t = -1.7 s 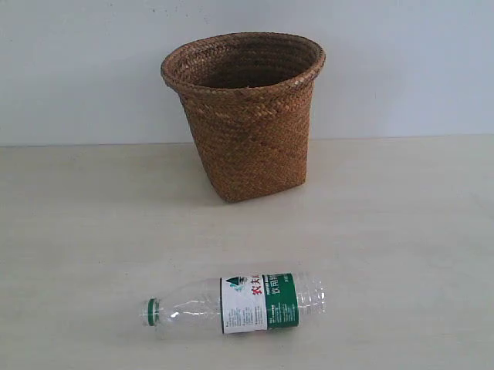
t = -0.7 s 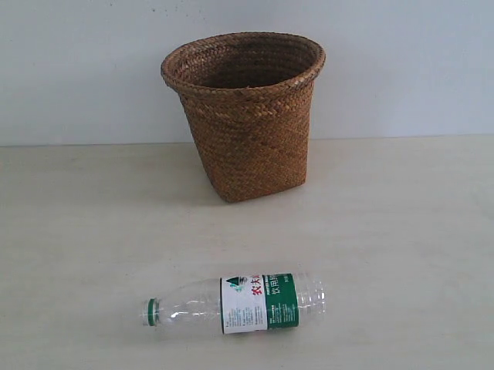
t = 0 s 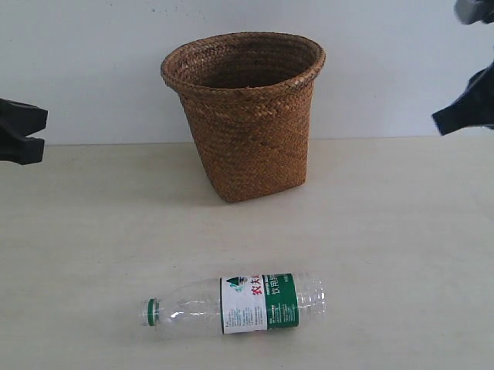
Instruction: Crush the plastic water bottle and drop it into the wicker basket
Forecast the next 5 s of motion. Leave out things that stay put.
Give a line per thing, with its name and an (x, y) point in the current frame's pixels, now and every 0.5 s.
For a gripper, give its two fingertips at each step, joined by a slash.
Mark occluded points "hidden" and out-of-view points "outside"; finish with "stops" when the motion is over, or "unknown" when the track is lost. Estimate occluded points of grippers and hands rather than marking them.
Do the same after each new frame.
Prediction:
robot's left gripper: (40, 116)/(43, 118) outside outside (125, 227)/(133, 265) (150, 285)/(146, 343) (168, 289)/(163, 343) (169, 307)/(166, 334) stops
robot's right gripper: (455, 118)/(455, 118) (408, 144)/(408, 144) (404, 156)/(404, 156) (355, 183)/(355, 183) (317, 230)/(317, 230) (304, 262)/(304, 262) (277, 260)/(277, 260) (230, 282)/(230, 282) (233, 302)/(233, 302) (234, 314)/(234, 314) (236, 314)/(236, 314)

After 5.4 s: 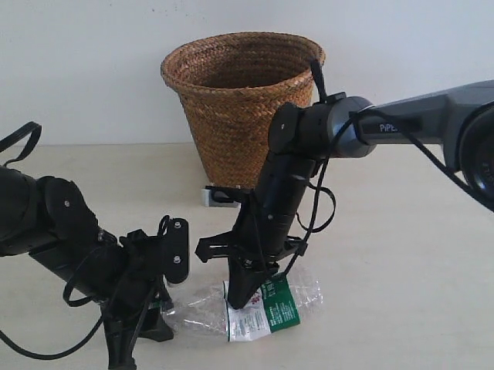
clear plastic water bottle: (238, 309) (241, 298) (239, 298) (237, 298) (237, 297) (238, 296) (238, 295) (240, 299) (248, 284) (257, 265) (267, 184)
robot's left gripper: (169, 310)/(168, 337) (170, 307)/(170, 333) (170, 306)/(170, 333) (168, 307)/(169, 334) (168, 308)/(168, 335) (169, 304)/(170, 330) (169, 303)/(170, 329) (169, 303)/(170, 329) (172, 302)/(173, 328) (177, 268)/(176, 297) (187, 77)/(198, 103)
robot's right gripper: (236, 309)/(236, 309) (233, 257)/(233, 257) (213, 295)/(214, 295) (201, 306)/(201, 306) (206, 306)/(206, 306) (205, 239)/(205, 239) (258, 281)/(258, 281) (267, 299)/(267, 299) (284, 267)/(284, 267) (379, 204)/(379, 204) (428, 204)/(428, 204)

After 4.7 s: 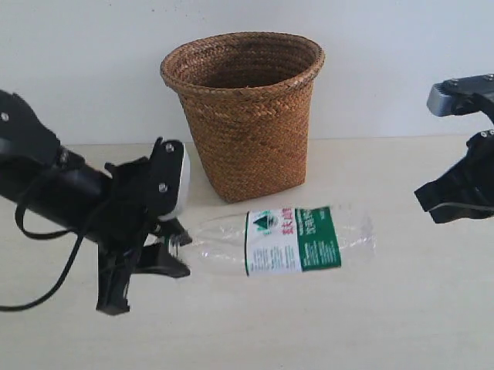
clear plastic water bottle: (270, 241) (265, 147) (261, 71) hidden hidden hidden hidden hidden hidden hidden hidden
robot's left gripper: (188, 247)/(186, 276) (185, 19)/(220, 75) (198, 29)/(219, 66) (138, 119)/(139, 121) (24, 178)/(28, 180) outside outside outside outside outside outside
robot's right gripper: (429, 216)/(429, 216) (424, 203)/(425, 203) (423, 201)/(424, 201) (413, 129)/(413, 129) outside outside outside outside outside stops

